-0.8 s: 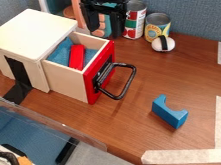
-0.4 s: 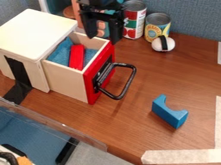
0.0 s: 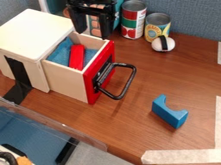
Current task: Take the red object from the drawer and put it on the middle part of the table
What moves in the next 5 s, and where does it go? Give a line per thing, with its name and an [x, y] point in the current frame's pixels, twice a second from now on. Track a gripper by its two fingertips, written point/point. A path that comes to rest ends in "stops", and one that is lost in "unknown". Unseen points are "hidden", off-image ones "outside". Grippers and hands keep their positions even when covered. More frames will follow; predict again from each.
red rectangular block: [77, 59] [77, 59] [77, 59] [77, 59] [77, 59] [77, 59] [77, 59] [75, 60] [72, 57] [70, 48] [91, 52]
black robot gripper: [80, 33]/[105, 39] [73, 37]/[100, 43] [68, 44]/[97, 48] [65, 52]/[93, 53] [63, 61]/[90, 59] [62, 63]/[89, 59] [60, 64]/[87, 59] [63, 68]/[84, 65] [62, 63]/[81, 60] [61, 53]/[80, 48] [82, 55]/[101, 54]

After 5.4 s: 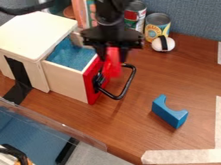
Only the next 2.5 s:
red rectangular block: [113, 59] [131, 67] [150, 69] [159, 75] [160, 78] [161, 78]
black robot gripper: [103, 60]/[123, 62] [122, 67]/[142, 72] [142, 69]/[160, 73] [150, 76]/[167, 80] [148, 73]/[171, 78] [147, 68]/[175, 73]

